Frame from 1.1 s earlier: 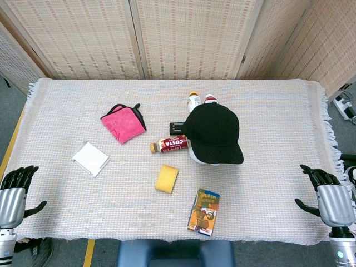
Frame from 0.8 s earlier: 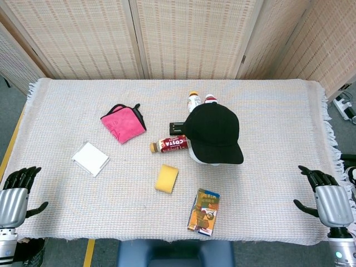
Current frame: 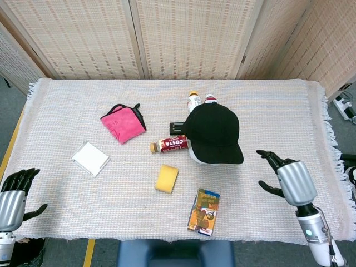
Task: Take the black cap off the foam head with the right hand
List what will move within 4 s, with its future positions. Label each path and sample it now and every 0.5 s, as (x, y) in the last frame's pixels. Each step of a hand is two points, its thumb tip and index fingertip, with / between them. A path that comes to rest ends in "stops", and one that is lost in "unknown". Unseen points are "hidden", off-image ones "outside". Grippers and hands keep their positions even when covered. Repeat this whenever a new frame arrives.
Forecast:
black cap: (214, 133) (214, 133) (212, 133) (211, 120) (218, 100) (246, 99) (260, 138) (256, 146) (253, 154)
right robot hand: (259, 182)/(256, 151) (226, 167)/(227, 142) (223, 160)/(224, 140) (223, 141)/(227, 128) (228, 119)/(234, 106) (255, 119)/(260, 104) (272, 156)/(273, 140) (262, 163)/(262, 149) (275, 178)/(276, 147)

